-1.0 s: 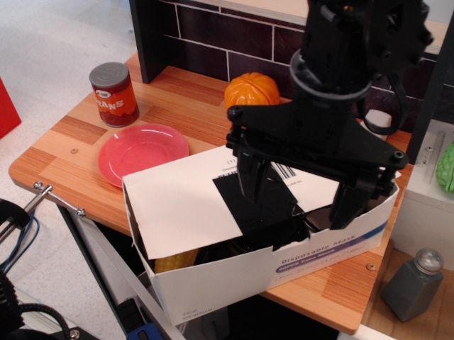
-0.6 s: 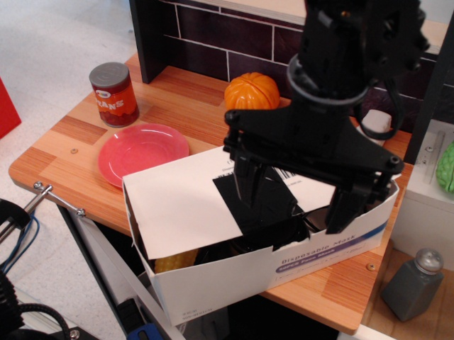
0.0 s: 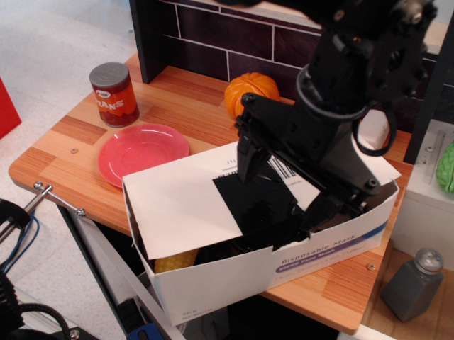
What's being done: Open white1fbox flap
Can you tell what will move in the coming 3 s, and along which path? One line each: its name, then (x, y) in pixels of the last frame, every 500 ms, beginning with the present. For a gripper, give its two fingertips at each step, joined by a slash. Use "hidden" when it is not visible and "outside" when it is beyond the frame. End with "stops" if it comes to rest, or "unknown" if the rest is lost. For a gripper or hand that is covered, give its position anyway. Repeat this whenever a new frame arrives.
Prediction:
white box flap with black tape: (251, 181) (251, 181) (251, 181) (250, 174) (247, 155) (235, 118) (224, 93)
black robot gripper: (245, 181)/(304, 230) (229, 190)/(284, 243) (212, 198)/(261, 255) (212, 169)/(256, 231) (211, 119)/(254, 181) (170, 56)/(194, 121) (133, 13)/(149, 80)

